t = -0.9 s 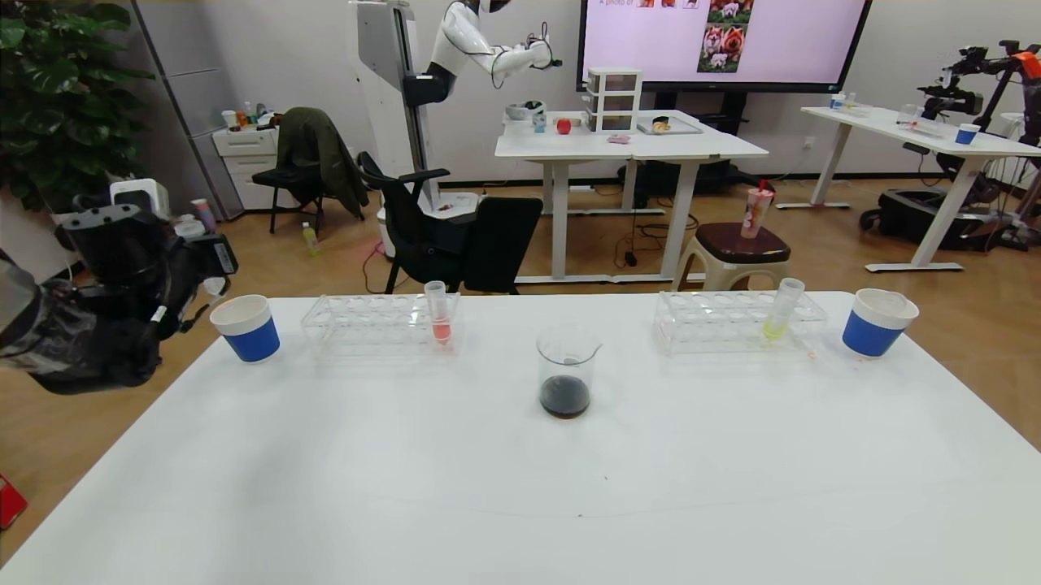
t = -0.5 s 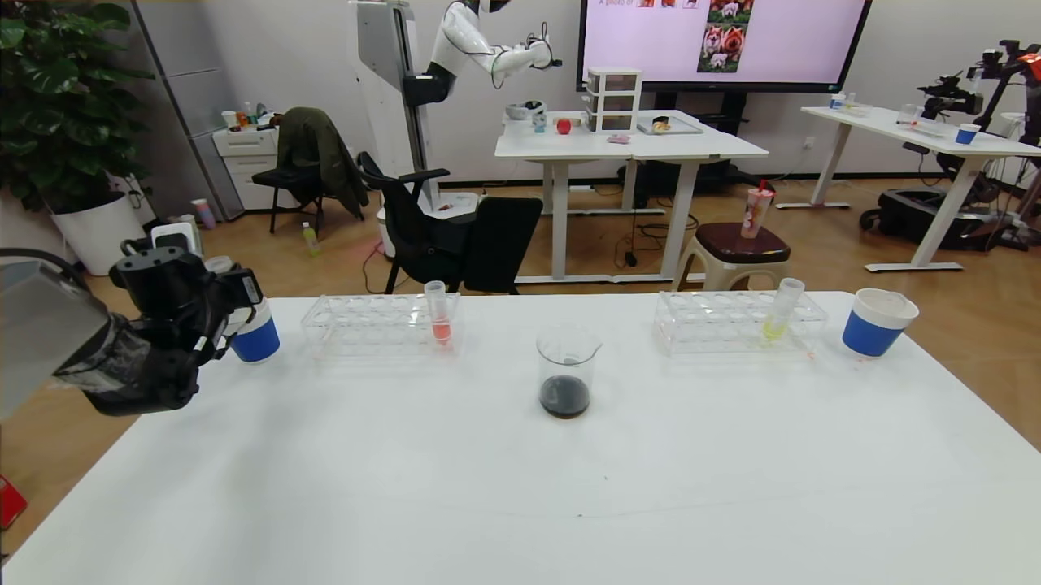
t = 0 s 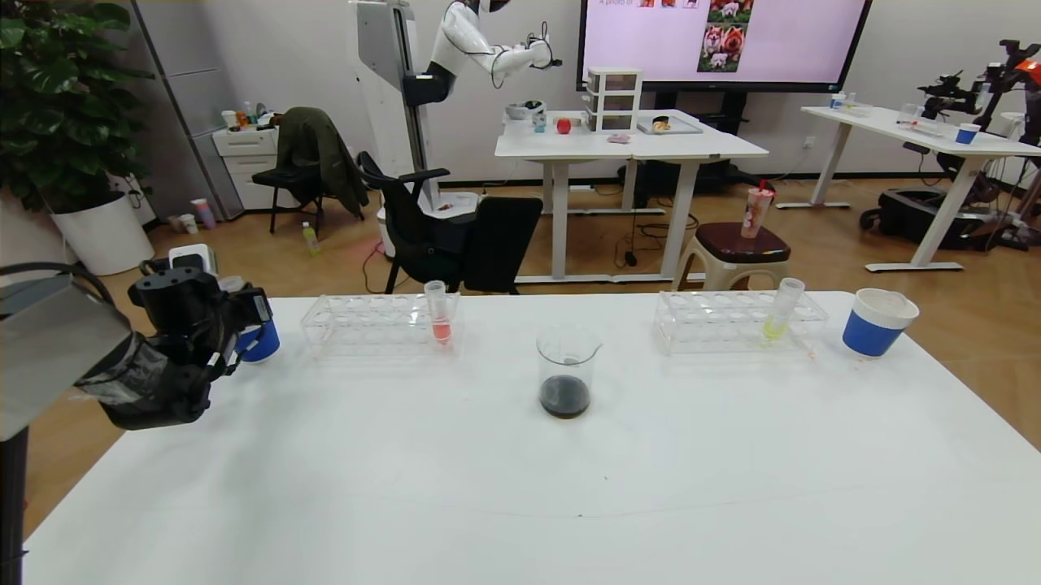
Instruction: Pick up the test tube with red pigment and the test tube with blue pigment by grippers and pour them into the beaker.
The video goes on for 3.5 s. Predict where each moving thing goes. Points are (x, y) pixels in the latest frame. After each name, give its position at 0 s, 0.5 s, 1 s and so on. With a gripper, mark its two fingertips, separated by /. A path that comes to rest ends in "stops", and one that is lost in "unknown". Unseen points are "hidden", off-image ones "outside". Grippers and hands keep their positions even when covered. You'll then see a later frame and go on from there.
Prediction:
robot's left gripper: (231, 291)/(250, 287) (202, 288)/(271, 275) (274, 228)/(344, 223) (292, 155)/(380, 159) (37, 50)/(189, 66) outside outside outside

